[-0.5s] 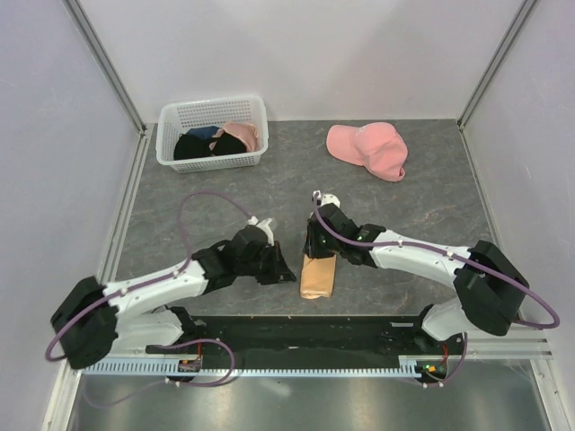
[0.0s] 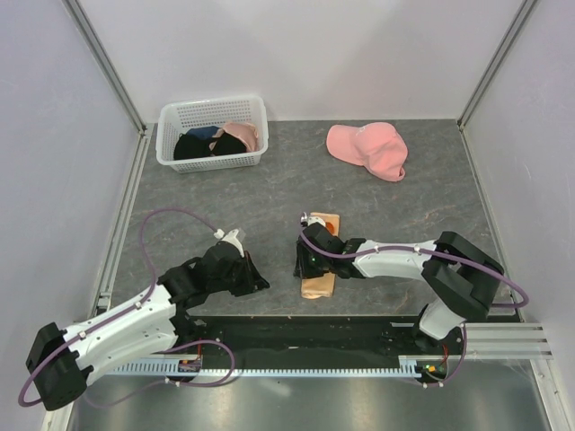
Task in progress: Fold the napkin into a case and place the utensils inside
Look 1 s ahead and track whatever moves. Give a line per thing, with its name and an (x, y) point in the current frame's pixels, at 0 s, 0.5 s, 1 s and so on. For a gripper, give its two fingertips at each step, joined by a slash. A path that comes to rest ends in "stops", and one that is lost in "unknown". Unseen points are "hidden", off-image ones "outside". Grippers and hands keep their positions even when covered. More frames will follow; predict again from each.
peach folded napkin: (321, 256) (339, 249) (343, 247)
orange spoon: (327, 244) (341, 240) (345, 240)
robot's right gripper: (296, 273)/(299, 273) (337, 266)/(340, 266) (325, 261)/(340, 260)

